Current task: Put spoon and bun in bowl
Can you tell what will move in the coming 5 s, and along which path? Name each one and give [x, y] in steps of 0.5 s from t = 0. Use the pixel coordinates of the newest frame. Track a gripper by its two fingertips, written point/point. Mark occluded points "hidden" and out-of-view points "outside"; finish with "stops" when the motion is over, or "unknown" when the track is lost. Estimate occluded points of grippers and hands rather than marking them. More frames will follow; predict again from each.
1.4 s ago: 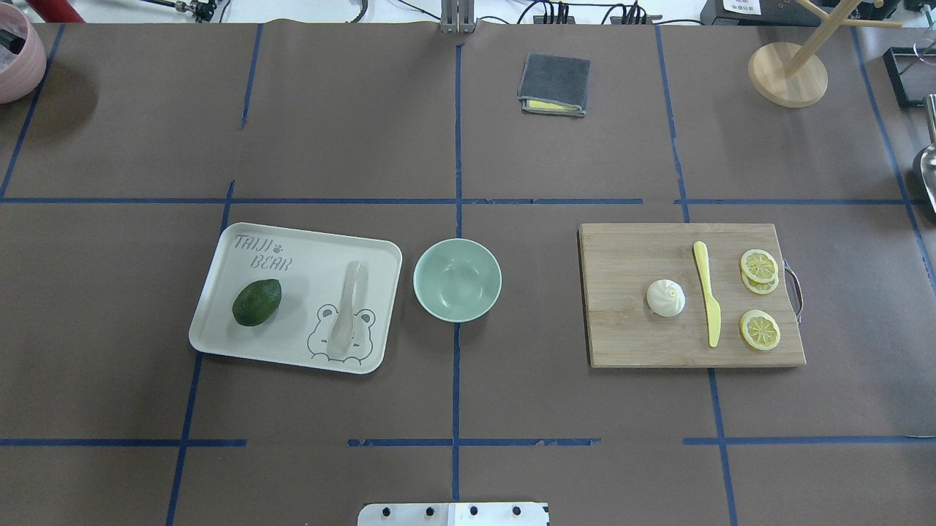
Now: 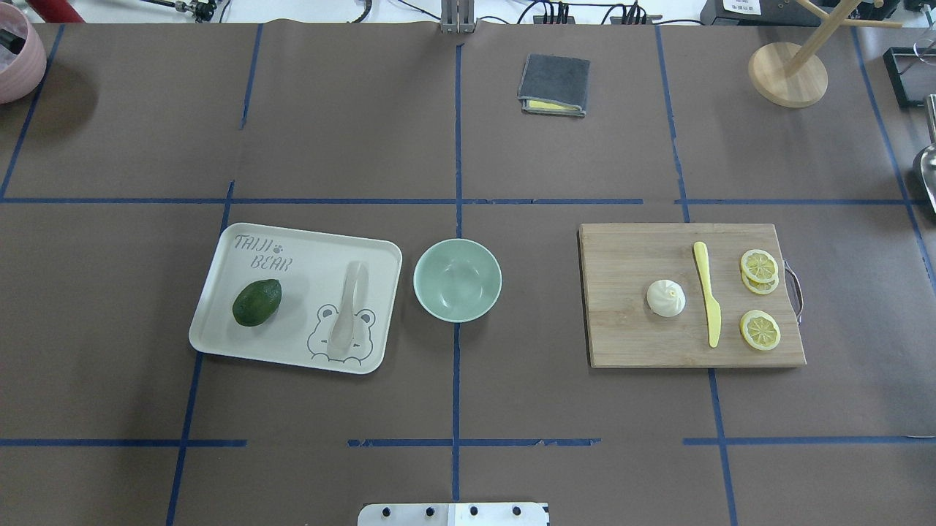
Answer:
white ceramic spoon: [347, 311] [347, 311] [347, 311] [347, 311] [347, 311] [347, 311] [347, 311] [349, 295] [420, 270] [457, 269] [462, 268]
robot's left gripper: outside [9, 246]/[46, 260] [135, 272]/[177, 280] [242, 262]/[293, 270] [309, 271]/[359, 281] [330, 284]/[370, 294] [347, 288]/[365, 292] [357, 283]/[366, 285] [421, 251]/[430, 252] [461, 246]/[471, 247] [428, 248]/[477, 255]
robot's right gripper: outside outside outside outside outside outside outside outside outside outside [919, 279]/outside

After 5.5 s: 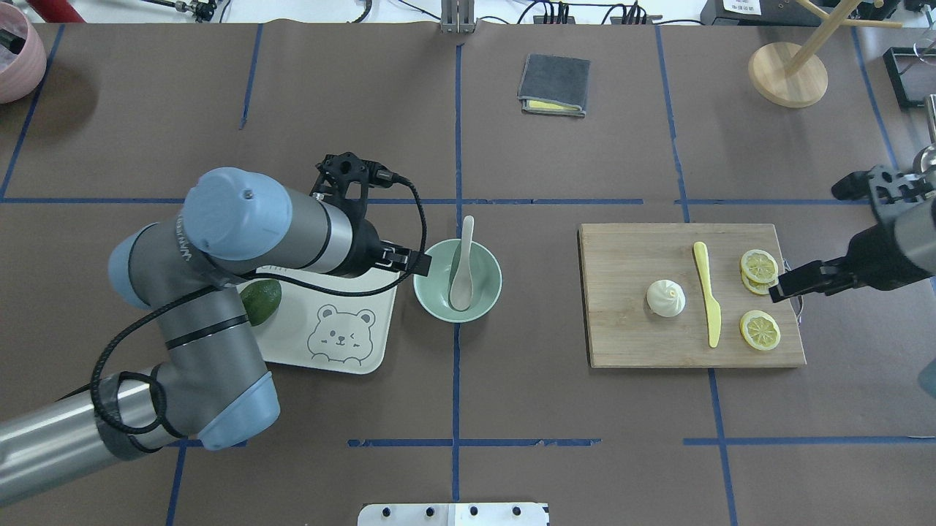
white steamed bun: [665, 298] [665, 298] [665, 298] [666, 299] [667, 299] [652, 294] [567, 286] [481, 290] [456, 299] stops
robot's left gripper: [373, 253]/[422, 264] [297, 262]/[344, 278] [271, 268]/[319, 285] [270, 268]/[319, 284] [269, 267]/[319, 284] [268, 268]/[318, 284] [236, 259]/[287, 275] [215, 249]/[267, 264] [212, 249]/[264, 264] [196, 247]/[247, 265] [86, 214]/[134, 245]
robot's right gripper: [772, 295]/[821, 289] [664, 303]/[715, 302] [638, 297]/[690, 298] [642, 298]/[693, 299] [651, 299]/[683, 300] [655, 298]/[664, 298] [565, 282]/[574, 283] [443, 281]/[454, 284] [423, 278]/[457, 289] [435, 268]/[491, 286] [562, 257]/[621, 268]

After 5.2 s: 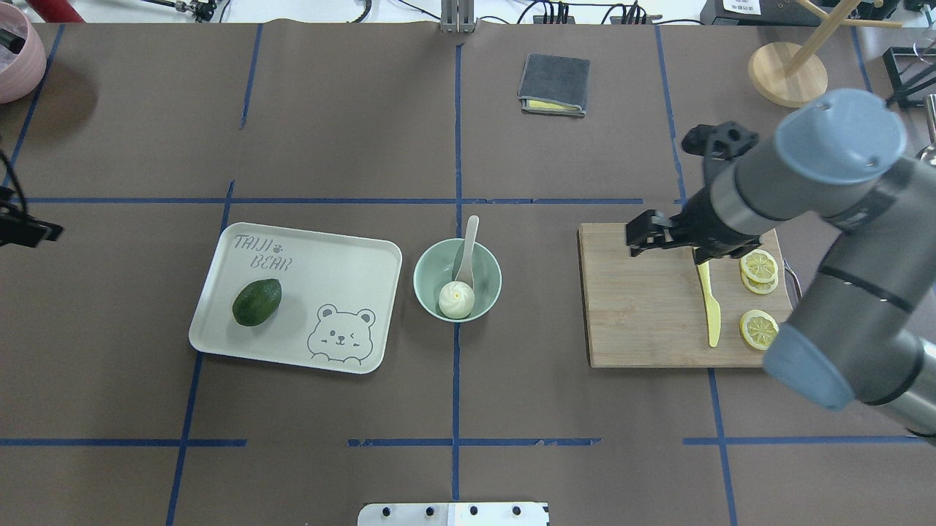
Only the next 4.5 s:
robot's left gripper: [12, 200]/[58, 234] outside outside outside outside outside outside stops
robot's right gripper: [629, 251]/[688, 258] [815, 242]/[874, 238] outside outside outside outside outside outside outside outside

